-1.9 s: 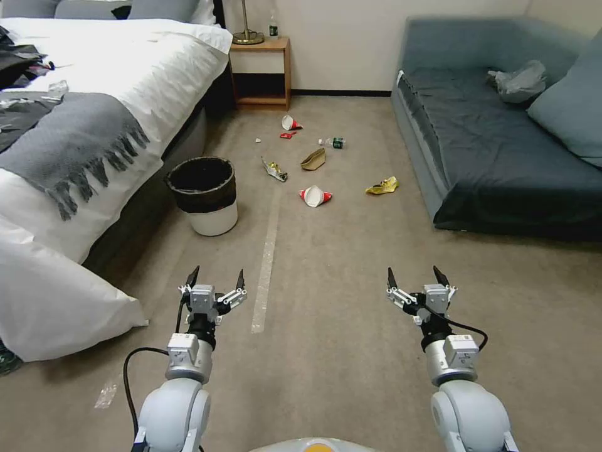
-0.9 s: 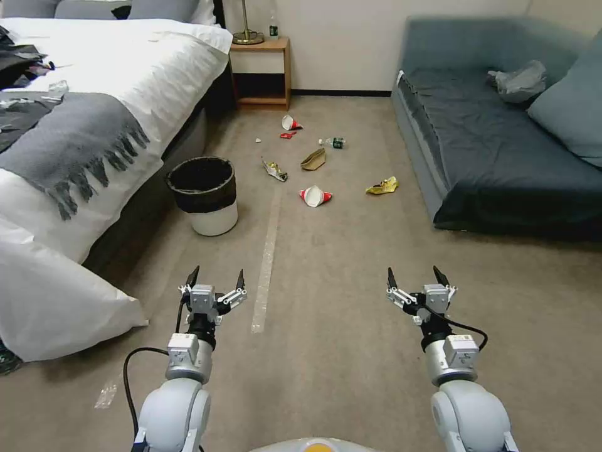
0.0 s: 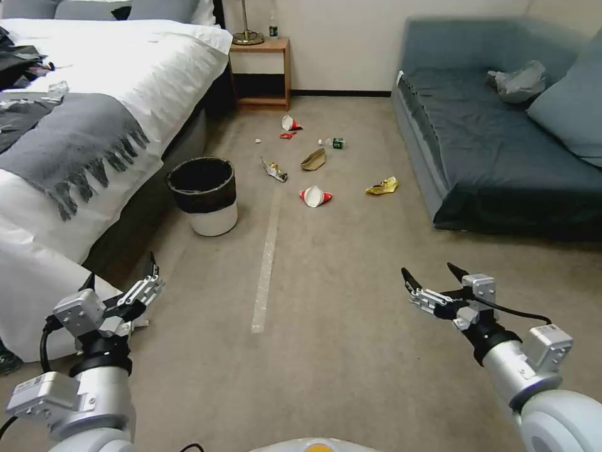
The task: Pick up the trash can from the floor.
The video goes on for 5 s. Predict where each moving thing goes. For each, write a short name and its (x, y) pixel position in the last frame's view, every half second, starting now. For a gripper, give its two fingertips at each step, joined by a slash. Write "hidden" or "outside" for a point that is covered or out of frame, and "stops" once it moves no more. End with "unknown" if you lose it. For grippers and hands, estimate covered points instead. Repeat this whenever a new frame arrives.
white trash can with black liner: (204, 195) (204, 195) (204, 195) (204, 195) (207, 195) (230, 191) (248, 188) (253, 187) (258, 186) stops
robot's left gripper: (92, 271)/(150, 249) (87, 279)/(146, 255) (72, 277)/(133, 254) (85, 275)/(143, 254) (85, 275)/(143, 255) (87, 276)/(144, 255) (88, 277)/(146, 257) (89, 278)/(147, 258) (91, 279)/(148, 258) stops

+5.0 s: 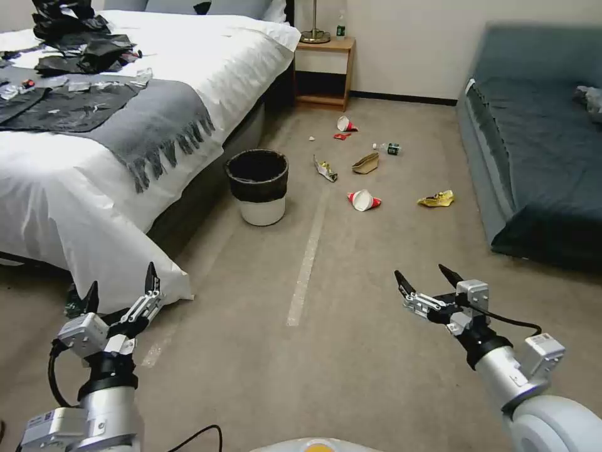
white trash can with black liner: (258, 186) (257, 192) (255, 201) (253, 218) (249, 235) (245, 257) (239, 285) (237, 296) (235, 307) stops
robot's left gripper: (95, 280)/(151, 259) (98, 280)/(153, 260) (99, 280)/(153, 260) (98, 281)/(153, 260) (96, 280)/(152, 259) (96, 280)/(151, 259) (96, 280)/(151, 259) (96, 280)/(151, 260) (103, 280)/(154, 257) (148, 308)/(182, 275) (166, 321)/(196, 290)
robot's right gripper: (441, 264)/(398, 271) (440, 265)/(398, 271) (439, 265)/(397, 271) (436, 268)/(394, 275) (434, 268)/(393, 276) (434, 267)/(393, 276) (434, 267)/(392, 276) (433, 269)/(391, 278) (433, 270)/(391, 279) (433, 274)/(392, 282) (437, 282)/(395, 288)

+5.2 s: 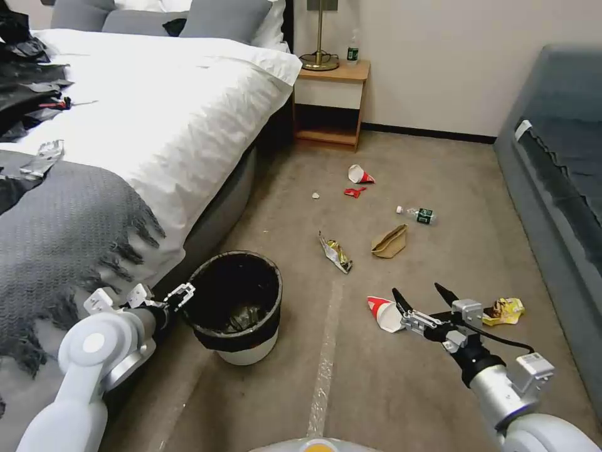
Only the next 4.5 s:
white trash can with black liner: (235, 307) (235, 307) (235, 307) (233, 298) (233, 287) (240, 276) (248, 266) stops
robot's left gripper: (168, 317)/(196, 287) (174, 314)/(199, 287) (188, 307)/(197, 297) (192, 304)/(194, 302) (192, 300)/(193, 298) (195, 273)/(197, 272) (201, 269)/(203, 268) stops

